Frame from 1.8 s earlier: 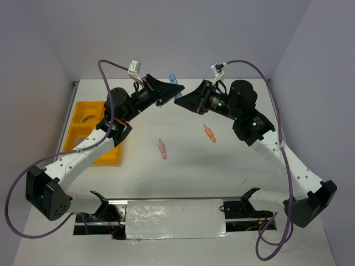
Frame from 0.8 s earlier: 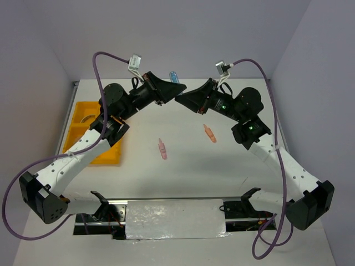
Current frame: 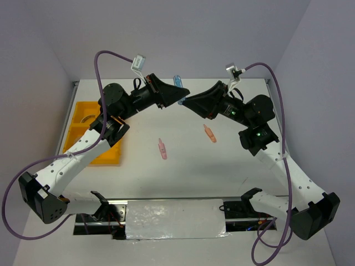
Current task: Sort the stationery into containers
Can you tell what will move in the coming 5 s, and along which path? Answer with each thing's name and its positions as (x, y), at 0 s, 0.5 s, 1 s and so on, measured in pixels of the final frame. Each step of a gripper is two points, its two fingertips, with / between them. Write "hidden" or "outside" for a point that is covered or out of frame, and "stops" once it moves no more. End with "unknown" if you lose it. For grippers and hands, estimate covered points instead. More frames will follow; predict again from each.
blue highlighter: (180, 90) (178, 91) (177, 93) (177, 96) (177, 99) (176, 101) (177, 102) (175, 99) (169, 95) (164, 103) (129, 114)
robot's left gripper: (188, 90)/(189, 90) (187, 89)/(188, 89) (185, 88)/(189, 88) (182, 81)/(188, 82) (184, 83)/(185, 83) (182, 86)/(183, 85) (183, 87)/(184, 87) (182, 84)/(183, 84) (175, 79)/(175, 79) (169, 83)/(170, 83) (130, 98)/(132, 96)
robot's right gripper: (183, 101)/(184, 98) (182, 99)/(182, 98) (182, 102)/(182, 101) (182, 106)/(182, 105) (182, 107)/(183, 106) (181, 107)/(182, 104) (178, 107)/(179, 103) (177, 102)/(177, 101) (170, 95)/(170, 94) (167, 100)/(167, 100) (186, 97)/(192, 97)

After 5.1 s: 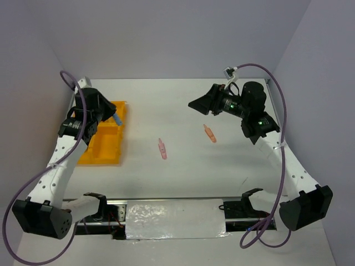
blue highlighter: (115, 117) (106, 131) (104, 139) (104, 145) stops
pink highlighter: (163, 149) (163, 149) (163, 149) (163, 149) (163, 149) (164, 148) (170, 145) (170, 120) (172, 116) (173, 116) (171, 122)
robot's left gripper: (111, 107)/(114, 105) (99, 125)/(101, 124) (93, 132)/(107, 127) (89, 115)/(107, 108) (103, 122)/(121, 115) (105, 123)/(123, 117) (122, 117)/(135, 109) (163, 106)/(171, 98) (172, 104)/(175, 102) (172, 103)/(174, 102) (166, 107)/(168, 106)
robot's right gripper: (189, 103)/(197, 102) (194, 114)/(202, 111) (194, 118)/(202, 114) (167, 135)/(183, 130) (156, 154)/(169, 149) (163, 154)/(169, 152) (170, 154)/(174, 152) (171, 123)/(176, 121) (174, 125)/(179, 122) (175, 124)/(179, 122) (171, 131)/(175, 129)

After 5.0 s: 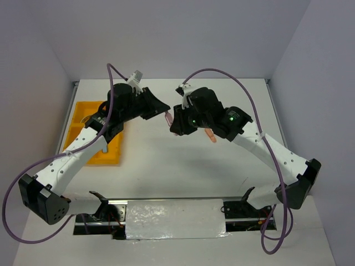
pink highlighter: (171, 122) (164, 110) (168, 115) (171, 116) (170, 113) (170, 112) (177, 111) (178, 114) (176, 116) stops
robot's left gripper: (167, 107)/(168, 106) (163, 100)/(164, 99) (164, 102)/(165, 101) (168, 103)/(168, 102) (168, 101)/(169, 100) (169, 102)/(169, 101) (163, 110)/(169, 99) (173, 127)/(177, 110) (177, 125)/(178, 107) (178, 122)/(178, 105) (175, 117)/(176, 105)
robot's right gripper: (172, 130)/(176, 128) (167, 137)/(179, 130) (173, 125)/(183, 124) (169, 119)/(174, 123) (169, 117)/(171, 119) (167, 113)/(168, 114) (174, 113)/(175, 114) (176, 117)/(177, 118) (173, 117)/(175, 118) (170, 118)/(172, 119) (171, 118)/(172, 119)

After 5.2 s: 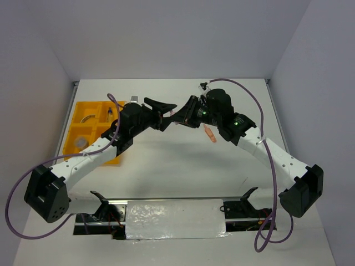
pink highlighter: (174, 117) (174, 116) (173, 113) (172, 111) (172, 108) (169, 102) (165, 98) (165, 100) (170, 102) (170, 102) (171, 106)
robot's left gripper: (174, 117)/(175, 105) (171, 113)/(173, 100) (171, 107)/(172, 101) (172, 105)/(173, 101) (171, 102)/(172, 98) (169, 98)/(170, 95) (167, 94)/(168, 91) (167, 97)/(168, 94) (172, 98)/(173, 96) (173, 98)/(174, 97) (171, 101)/(173, 100)
robot's right gripper: (171, 119)/(172, 120) (171, 119)/(173, 120) (171, 120)/(173, 121) (171, 118)/(173, 119) (169, 114)/(171, 115) (167, 108)/(168, 109) (163, 100)/(165, 101) (162, 103)/(168, 106) (166, 104)/(171, 106) (168, 105)/(169, 104) (169, 109)/(169, 109)

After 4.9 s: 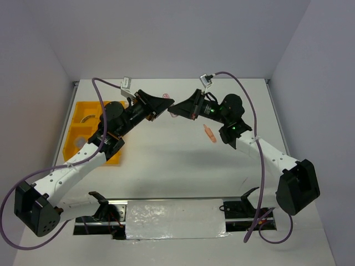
pink highlighter: (170, 105) (173, 107) (173, 108) (173, 104) (165, 95) (159, 106) (122, 114) (104, 140) (106, 146) (113, 148) (113, 148)
robot's left gripper: (171, 100)/(172, 99) (167, 102)/(173, 96) (171, 98)/(173, 96) (174, 95)/(175, 95) (165, 86)/(166, 85) (161, 99)/(162, 98) (118, 106)/(120, 105) (101, 134)/(104, 133) (94, 138)/(110, 135) (106, 129)/(124, 124) (115, 133)/(132, 130)
robot's right gripper: (169, 108)/(169, 108) (171, 109)/(172, 109) (171, 111)/(172, 111) (171, 107)/(171, 107) (162, 95)/(163, 95) (162, 102)/(165, 103) (177, 114)/(183, 114) (184, 125)/(192, 122) (186, 128)/(194, 126) (197, 132)/(211, 131) (204, 133)/(216, 131)

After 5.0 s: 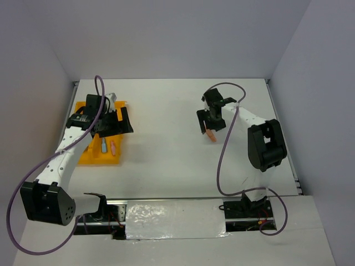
orange highlighter: (210, 134) (210, 132) (189, 132) (176, 127) (172, 127) (170, 129) (165, 132) (159, 120) (160, 117) (163, 115) (165, 116)
robot's left gripper: (115, 133)/(132, 130) (117, 133)/(134, 130) (132, 126)/(146, 121) (164, 115)/(173, 112) (172, 118)/(174, 118) (170, 119)/(172, 118) (160, 121)/(161, 120) (156, 112)/(157, 111) (158, 110)/(159, 110) (162, 110)/(162, 109) (165, 109)/(165, 108)
robot's right gripper: (204, 133)/(216, 131) (208, 139)/(214, 137) (193, 140)/(197, 140) (173, 134)/(176, 133) (171, 135)/(174, 134) (171, 137)/(174, 136) (164, 141)/(168, 139) (160, 141)/(175, 136) (165, 126)/(172, 128) (160, 122)/(166, 125) (163, 117)/(165, 118)

